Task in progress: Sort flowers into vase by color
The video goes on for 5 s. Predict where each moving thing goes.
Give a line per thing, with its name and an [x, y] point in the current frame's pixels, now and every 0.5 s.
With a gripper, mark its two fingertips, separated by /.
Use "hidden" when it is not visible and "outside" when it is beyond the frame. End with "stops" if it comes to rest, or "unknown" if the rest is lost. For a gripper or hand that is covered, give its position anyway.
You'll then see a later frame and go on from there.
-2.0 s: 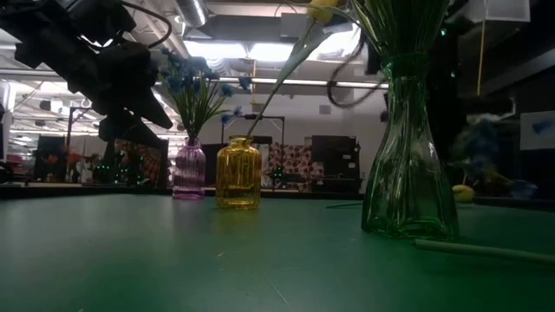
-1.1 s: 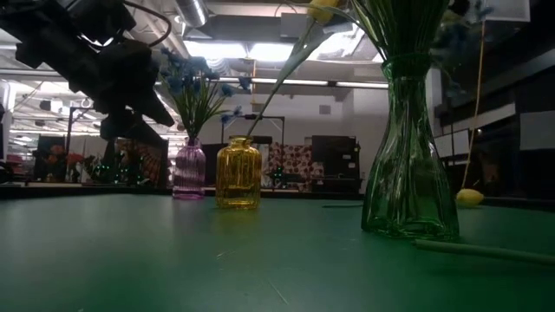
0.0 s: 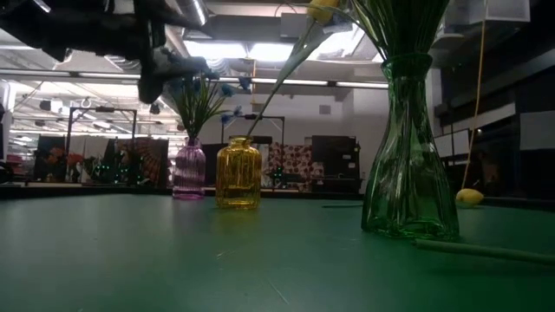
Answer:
robot's left gripper: [204, 74]/[205, 37] outside outside outside outside outside outside outside outside outside outside

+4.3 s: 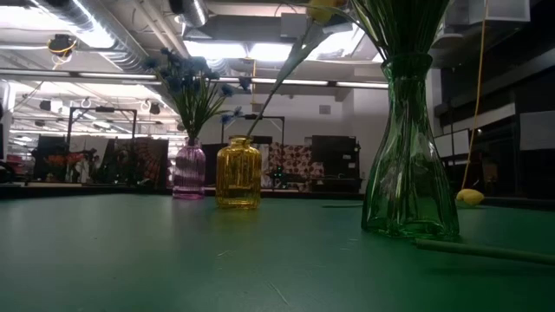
blue flower bunch: hidden hidden hidden [187, 30] [189, 40] [190, 49] [192, 56] hidden hidden hidden hidden
robot's left gripper: outside outside [193, 27]/[193, 26] [194, 45]/[195, 45] [200, 72]/[201, 72] [196, 76]/[197, 76] [200, 63]/[200, 63] outside outside outside outside

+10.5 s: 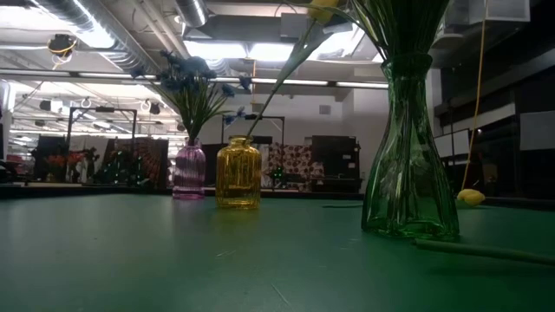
blue flower bunch: hidden hidden [177, 23] [173, 45] [173, 56] [174, 64] [176, 77] [177, 94] [176, 99] stops
robot's left gripper: outside [195, 6]/[195, 6] [184, 59]/[184, 59] [180, 73]/[180, 73] [183, 81]/[183, 81] [183, 90]/[183, 90] [184, 104]/[184, 104] [183, 124]/[183, 124] [181, 132]/[181, 132] [178, 131]/[187, 128] [176, 131]/[191, 128]

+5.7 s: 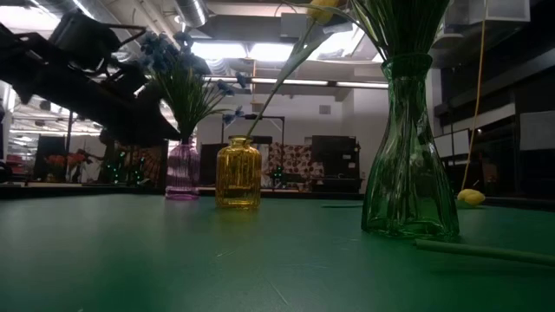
yellow tulip: [408, 202] [408, 202] [408, 202] [408, 202] [408, 202] [410, 202] [407, 169] [396, 99] hidden hidden hidden
robot's left gripper: [167, 142]/[181, 138] [172, 136]/[173, 115] [175, 104]/[168, 75] [174, 106]/[167, 76] [174, 106]/[169, 77] [174, 107]/[169, 78] [174, 108]/[169, 78] [177, 98]/[172, 64] [180, 83]/[174, 46] [181, 20]/outside outside
robot's right gripper: outside outside [416, 69]/[409, 66] [408, 146]/[401, 143] [407, 187]/[399, 184] [416, 204]/[410, 201] [418, 203]/[417, 203] [394, 146]/[394, 146] [366, 28]/[366, 28] outside outside

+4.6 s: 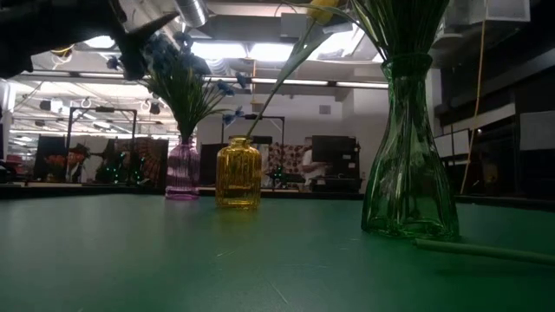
yellow tulip: hidden hidden hidden hidden hidden hidden hidden [202, 3] [221, 9] [236, 19] [241, 25]
robot's left gripper: [180, 15]/outside outside outside outside outside outside outside outside [229, 11]/[229, 11] [248, 38]/[248, 37] [253, 47]/[253, 47]

